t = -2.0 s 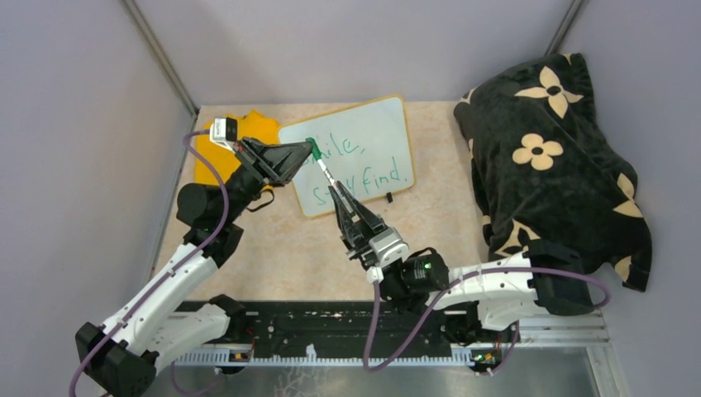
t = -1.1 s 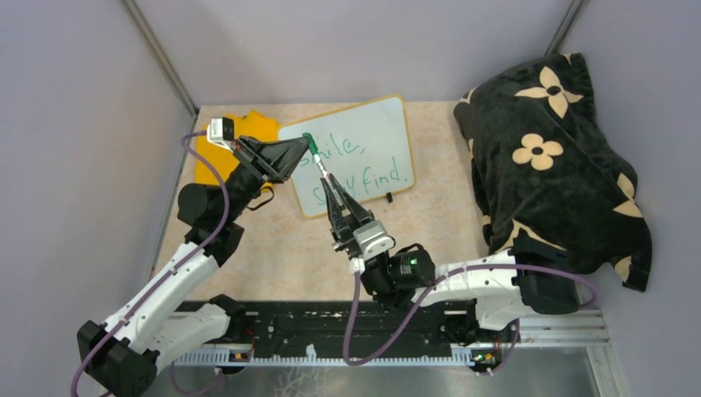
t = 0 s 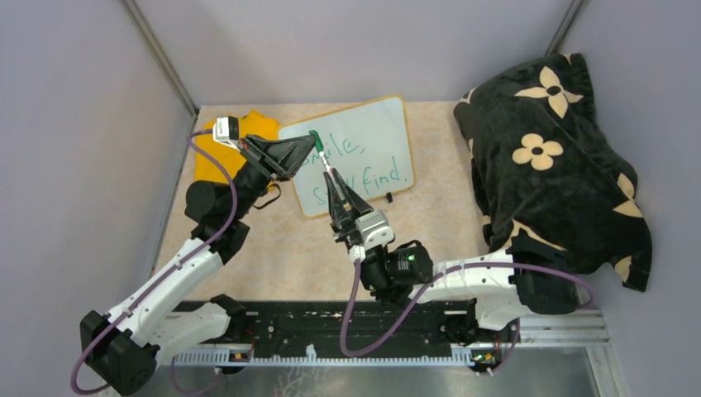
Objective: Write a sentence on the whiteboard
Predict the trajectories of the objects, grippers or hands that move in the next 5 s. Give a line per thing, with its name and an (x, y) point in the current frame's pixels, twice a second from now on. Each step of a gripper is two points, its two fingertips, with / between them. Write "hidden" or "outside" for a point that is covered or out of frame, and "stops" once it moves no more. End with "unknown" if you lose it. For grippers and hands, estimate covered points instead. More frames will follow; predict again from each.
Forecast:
marker with green cap: (330, 170) (330, 162) (330, 161) (352, 157) (364, 158) (368, 175) (356, 212) (352, 228) (352, 230) (347, 232) (345, 230)
robot's left gripper: (318, 138)/(318, 138) (321, 134)/(321, 134) (322, 134)/(322, 134) (346, 177)/(346, 177) (347, 187)/(347, 188) (311, 173)/(322, 188) (353, 184)/(358, 216) (363, 208)/(362, 227) (362, 226)/(362, 226) (355, 223)/(355, 223) (352, 217)/(352, 217)
robot's right gripper: (328, 170)/(332, 168) (328, 163)/(332, 162) (327, 161)/(332, 160) (342, 144)/(346, 142) (352, 145)/(357, 144) (355, 169)/(359, 166) (341, 220)/(343, 216) (341, 231)/(343, 228) (341, 233)/(343, 230) (336, 240)/(342, 228) (338, 227)/(344, 217)

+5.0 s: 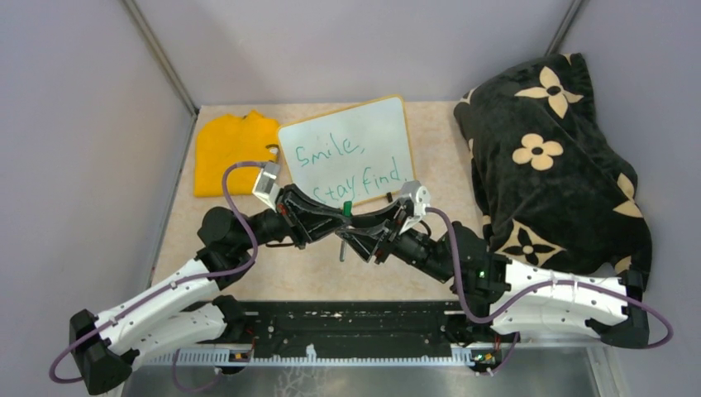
marker with green cap: (345, 230) (341, 230) (338, 231) (354, 225) hidden (377, 246) stops
robot's left gripper: (352, 217)/(352, 217) (346, 217)/(346, 217) (343, 216)/(343, 216) (307, 186)/(318, 207) (279, 192)/(309, 201) (283, 199)/(314, 209) (287, 201)/(316, 211) stops
robot's right gripper: (337, 227)/(344, 217) (326, 234)/(337, 217) (325, 228)/(326, 226) (343, 223)/(344, 221) (368, 241)/(369, 240) (373, 243)/(374, 242) stops

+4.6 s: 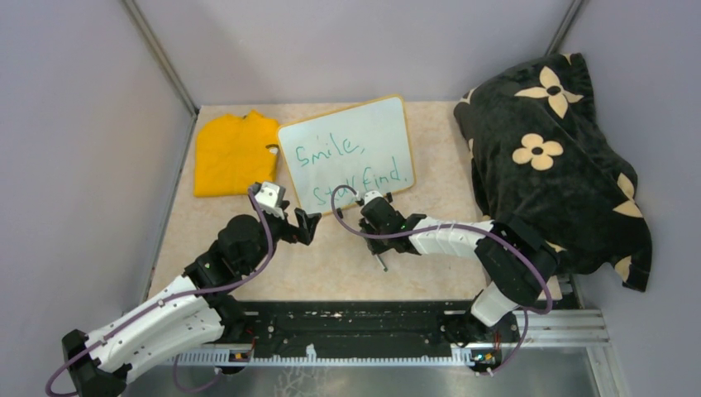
robot's left gripper: (290, 202)/(320, 214) (290, 203)/(319, 214) (290, 203)/(320, 214) (287, 203)/(317, 208) (284, 211)/(311, 199) (269, 188)/(303, 188) (250, 155)/(288, 160) (251, 151)/(289, 154) (297, 164)/(329, 175) (270, 102)/(307, 120) (233, 73)/(274, 90)
robot's right gripper: (370, 246)/(374, 244) (368, 246)/(376, 242) (369, 246)/(383, 239) (372, 207)/(393, 202) (392, 186)/(424, 192) (397, 166)/(432, 173) (414, 138)/(455, 143) (441, 108)/(487, 115) (413, 156)/(454, 154) (449, 139)/(495, 142) (486, 109)/(531, 116)

